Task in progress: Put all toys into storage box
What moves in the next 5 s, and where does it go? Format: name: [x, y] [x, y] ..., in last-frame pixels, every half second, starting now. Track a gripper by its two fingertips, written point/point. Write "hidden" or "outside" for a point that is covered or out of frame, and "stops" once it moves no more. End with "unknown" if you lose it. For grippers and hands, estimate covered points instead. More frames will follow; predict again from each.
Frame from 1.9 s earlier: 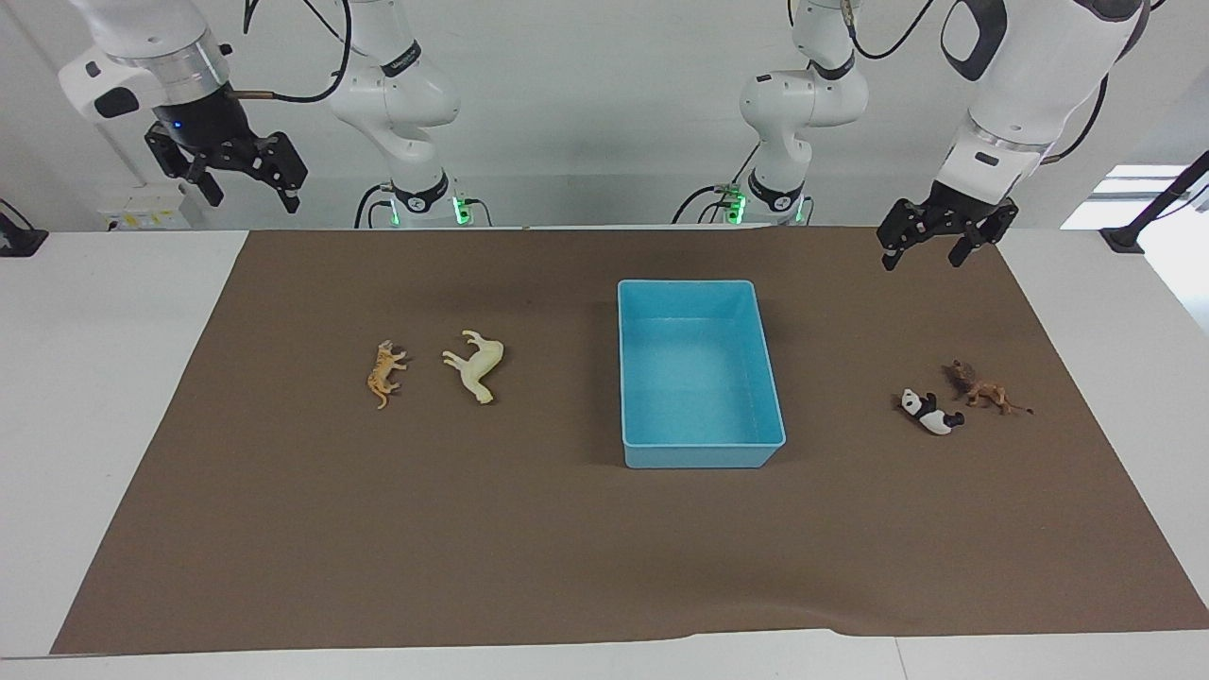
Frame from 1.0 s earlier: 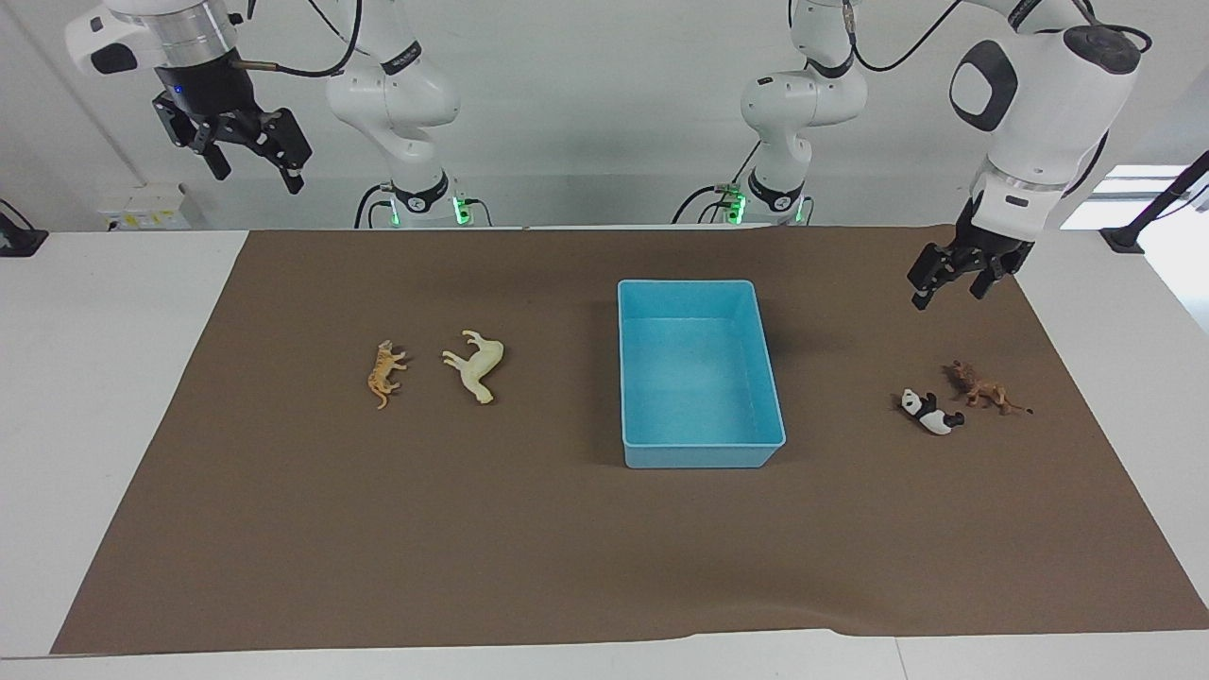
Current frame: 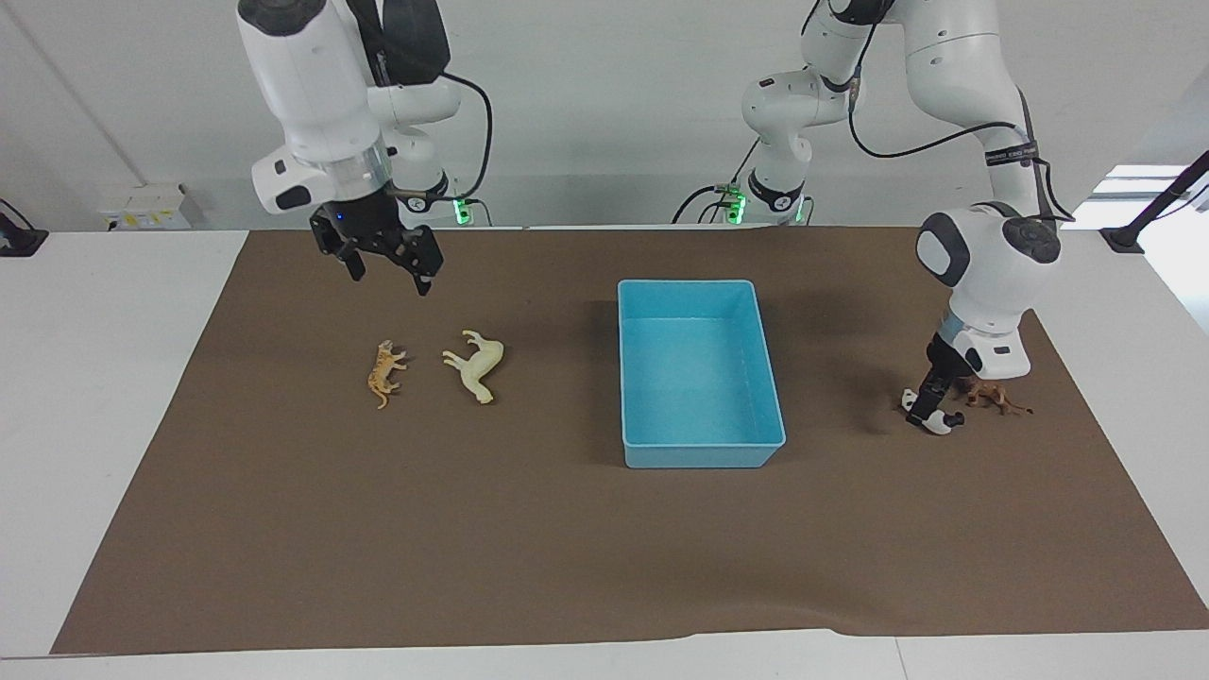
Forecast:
cream toy llama: [476, 365] [476, 365] [476, 365] [476, 365] [478, 366] [482, 368] [489, 366] [494, 364] [510, 344] [587, 310] [688, 339]
toy panda: [931, 412] [931, 413] [935, 414] [896, 405] [779, 402] [677, 412] stops
robot's left gripper: [916, 422]/[932, 389] [906, 426]/[920, 392] [906, 418]/[911, 404] [907, 412]/[912, 397] [724, 389]/[730, 373] [731, 390]/[745, 353] [950, 370]/[978, 340] [984, 373]/[1009, 346] [959, 371]/[989, 349] [949, 375]/[980, 356] [951, 381]/[969, 370]
robot's right gripper: [364, 279]/[424, 293] [460, 365]/[508, 383] [463, 353]/[506, 371] [454, 355]/[495, 373] [452, 362]/[493, 379] [461, 373]/[499, 390] [475, 358]/[514, 377] [480, 374]/[497, 383] [476, 360]/[496, 370] [580, 304]/[604, 314] [676, 343]/[699, 351]

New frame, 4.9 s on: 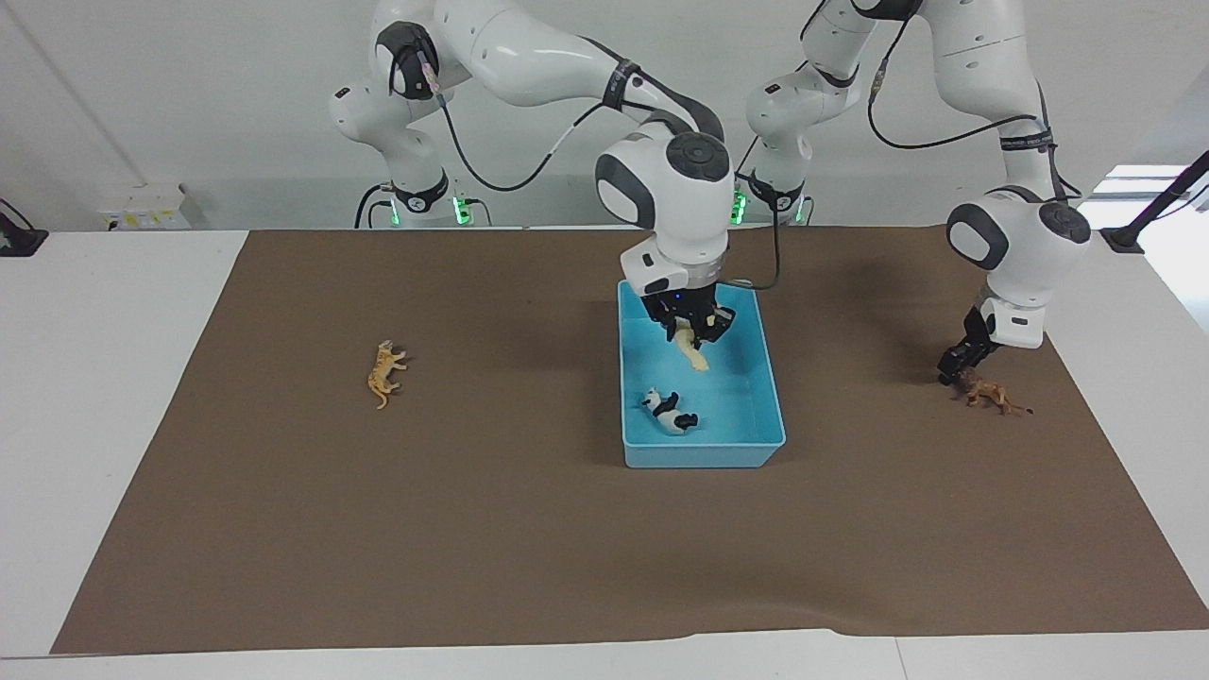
orange toy tiger: [385, 372] [385, 372] [385, 372] [385, 372] [385, 372] [385, 372] [385, 372] [384, 374] [399, 366] [490, 348] [641, 339]
cream toy llama: [689, 336] [679, 351] [671, 363] stops
brown toy lion: [982, 387] [989, 392] [955, 392] [795, 381] [734, 407] stops
robot's left gripper: [948, 382]/[970, 368] [958, 382]/[971, 374] [938, 390]/[950, 379] [752, 383]/[762, 368] [714, 383]/[733, 358] [798, 400]/[817, 364] [923, 318]/[962, 292] [924, 274]/[978, 262] [917, 265]/[976, 260] [916, 273]/[975, 268] [918, 275]/[977, 271]
robot's right gripper: [670, 337]/[694, 346] [662, 340]/[707, 359] [548, 329]/[605, 350] [405, 370]/[466, 374] [358, 371]/[412, 369] [346, 378]/[398, 376] [355, 382]/[406, 381] [361, 390]/[405, 390] [373, 385]/[403, 385] [467, 346]/[502, 348] [658, 351]/[690, 357]

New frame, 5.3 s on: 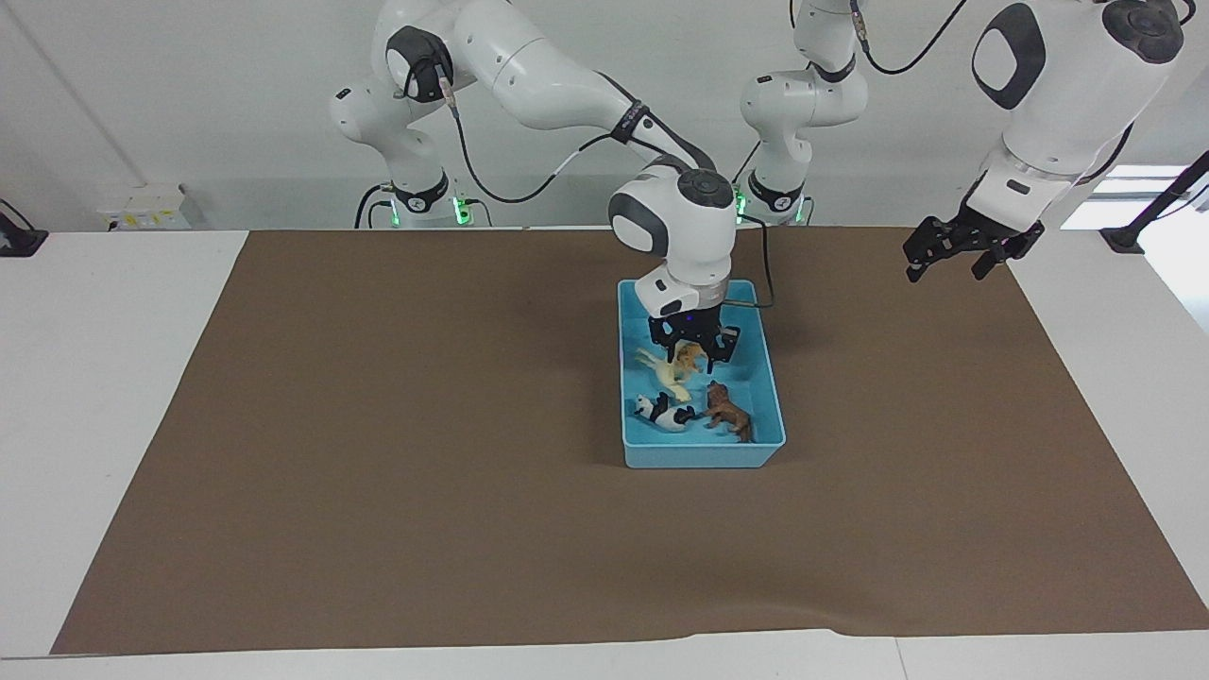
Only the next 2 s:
robot's right gripper: [673, 361]/[707, 370] [583, 354]/[640, 371] [327, 329]/[402, 330] [223, 259]/[298, 261] [236, 230]/[307, 231]

